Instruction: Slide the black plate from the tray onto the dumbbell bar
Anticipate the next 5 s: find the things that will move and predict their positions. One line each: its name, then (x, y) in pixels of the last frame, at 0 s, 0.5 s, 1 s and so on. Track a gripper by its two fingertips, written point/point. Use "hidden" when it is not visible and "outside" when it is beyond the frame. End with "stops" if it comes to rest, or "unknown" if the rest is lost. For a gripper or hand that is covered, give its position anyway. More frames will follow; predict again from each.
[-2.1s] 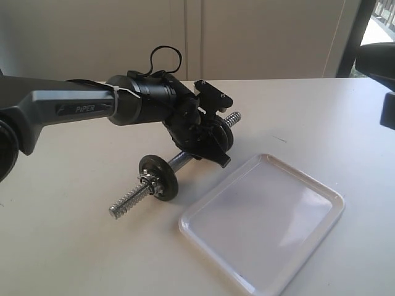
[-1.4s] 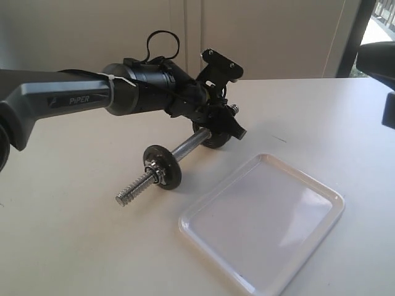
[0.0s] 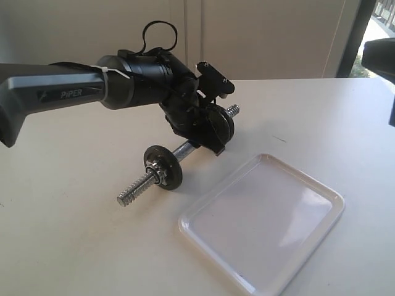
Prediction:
robot's left gripper: (190, 126)/(210, 141) (185, 121)/(205, 137) (82, 112)/(85, 113) outside outside outside stops
robot's right gripper: (363, 53)/(363, 53) (363, 53)/(363, 53) (375, 46)/(375, 46) outside outside stops

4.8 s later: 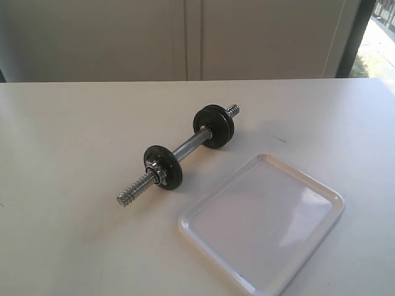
robot's right gripper: outside outside outside outside outside outside outside outside outside (367, 251)/(368, 251) (386, 252)/(386, 252)

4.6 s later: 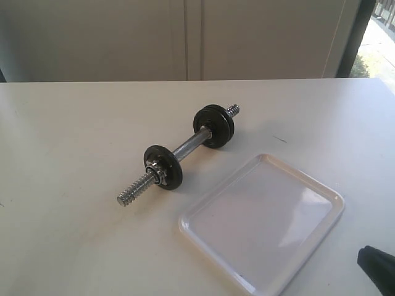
robot's right gripper: (362, 260)/(362, 260) (391, 250)/(391, 250) outside outside outside outside outside stops

